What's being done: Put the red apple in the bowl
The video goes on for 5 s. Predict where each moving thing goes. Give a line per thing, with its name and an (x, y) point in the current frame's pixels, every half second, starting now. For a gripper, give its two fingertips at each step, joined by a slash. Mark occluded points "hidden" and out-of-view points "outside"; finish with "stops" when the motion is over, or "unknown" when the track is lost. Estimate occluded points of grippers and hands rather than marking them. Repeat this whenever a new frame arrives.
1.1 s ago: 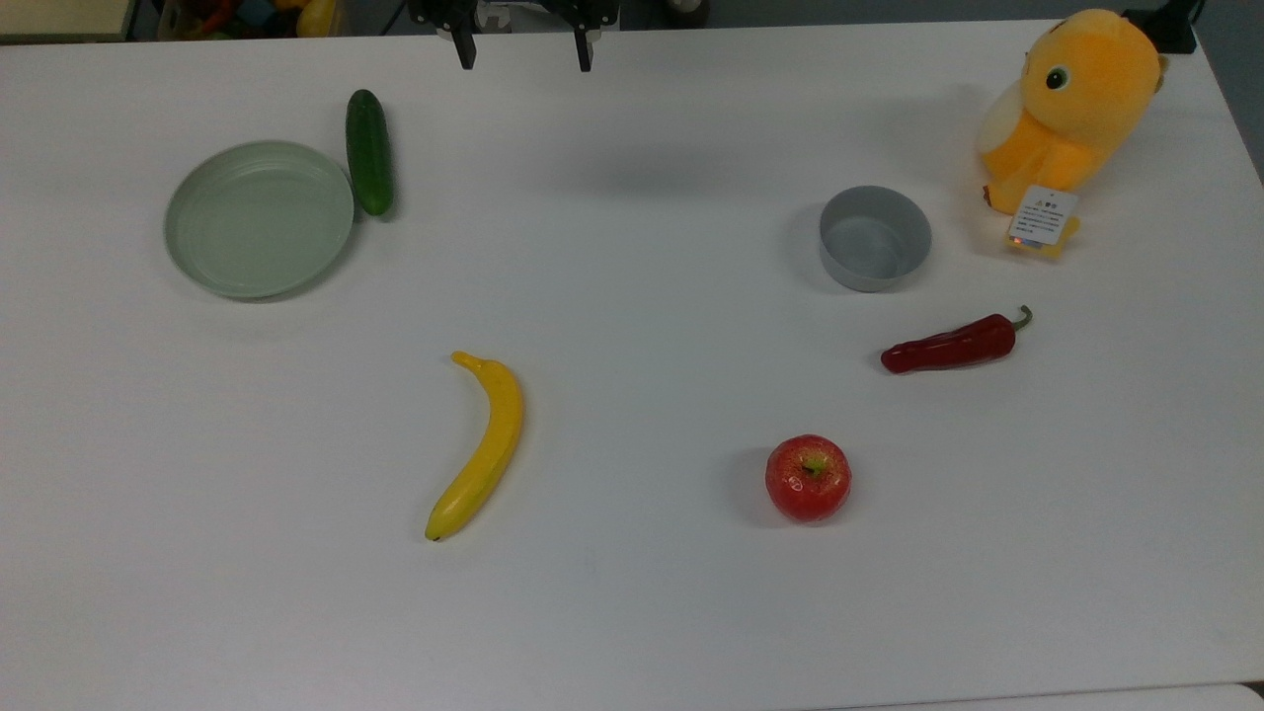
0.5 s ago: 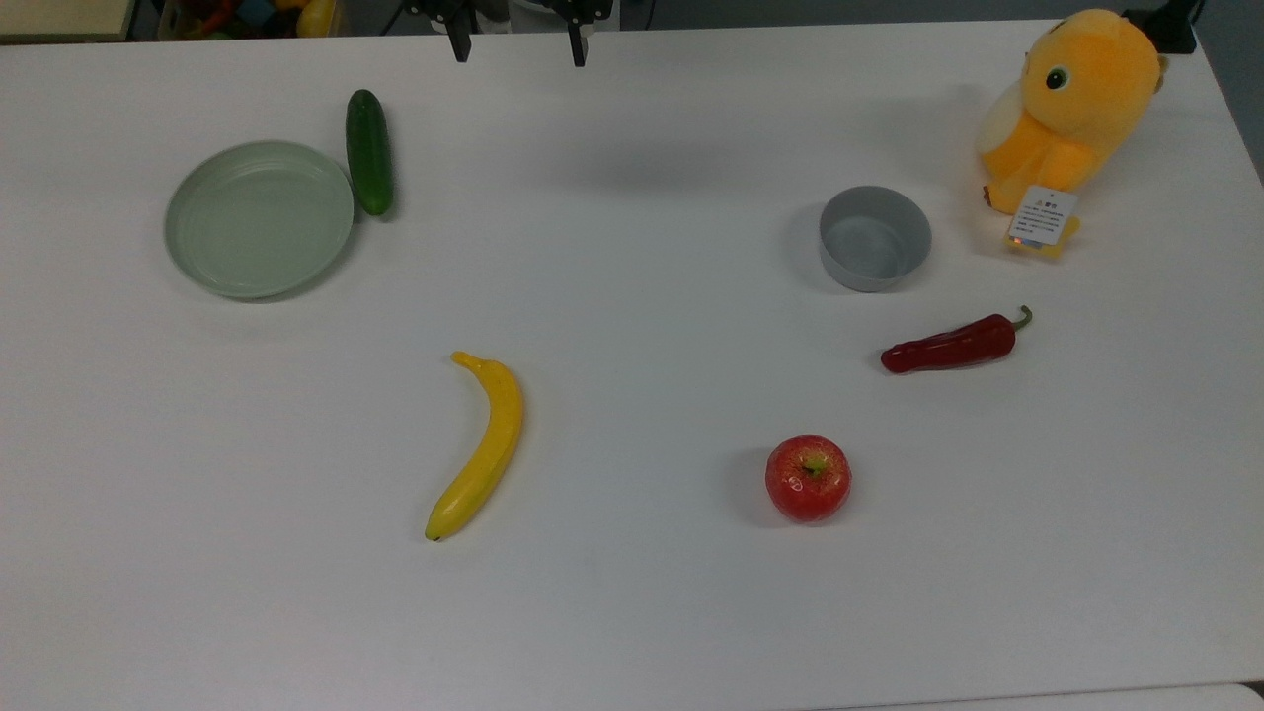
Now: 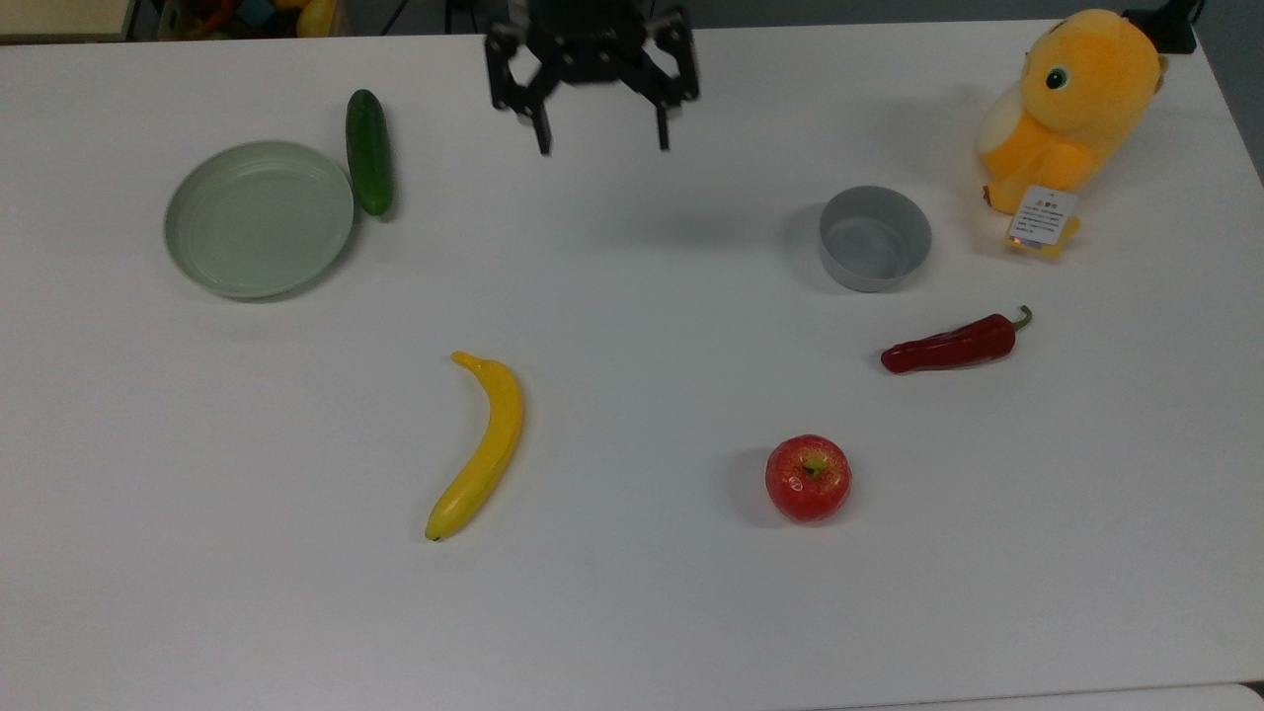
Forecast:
red apple: (808, 478) (808, 478) (808, 478) (808, 478) (808, 478) (808, 479) (808, 480) (808, 481) (818, 473) (865, 388) (892, 237)
gripper: (552, 149)/(659, 145) (658, 301)/(761, 290) (729, 362)/(831, 345) (722, 431)/(814, 416) (727, 455)/(820, 441) (759, 475)/(850, 457) (767, 480)/(858, 460) (775, 488)/(844, 471) (785, 484)/(855, 466) (839, 398)/(909, 375) (872, 226)/(933, 202)

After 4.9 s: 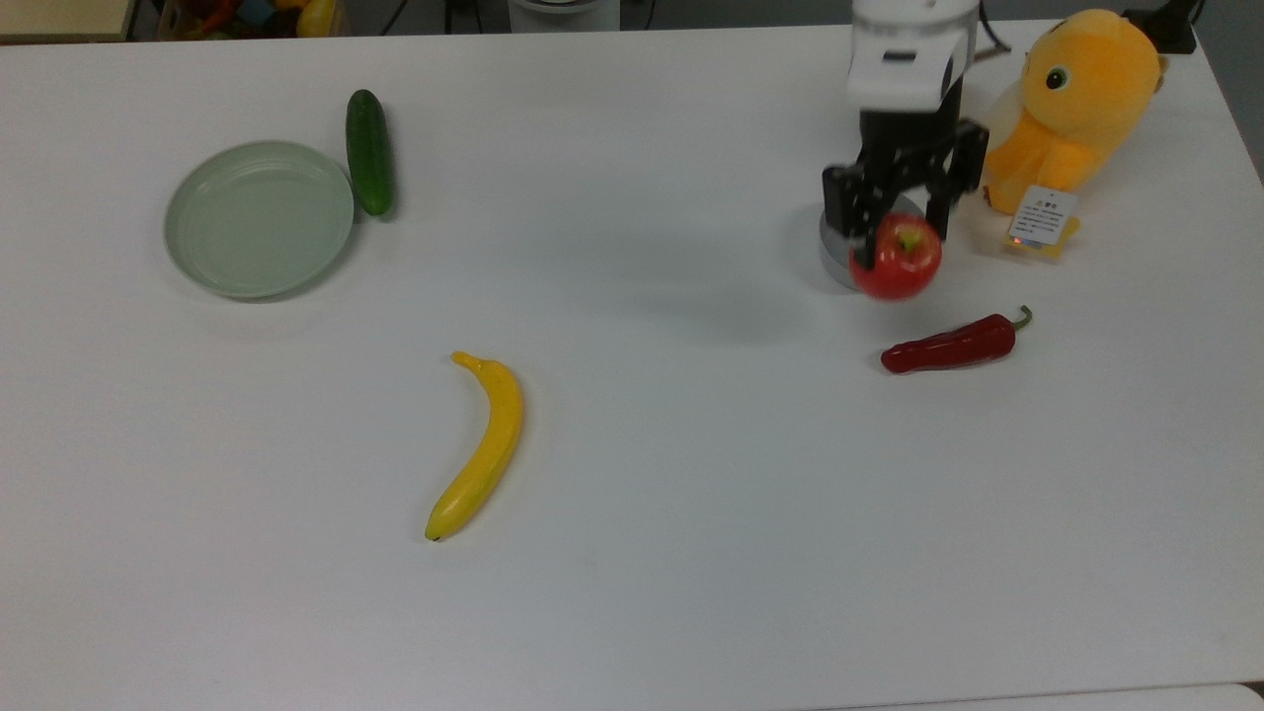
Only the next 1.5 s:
red apple: (895, 257) (884, 192) (882, 203) (887, 233)
gripper: (870, 257)/(933, 233) (867, 196)/(924, 174) (858, 208)/(920, 182) (834, 184)/(904, 156)

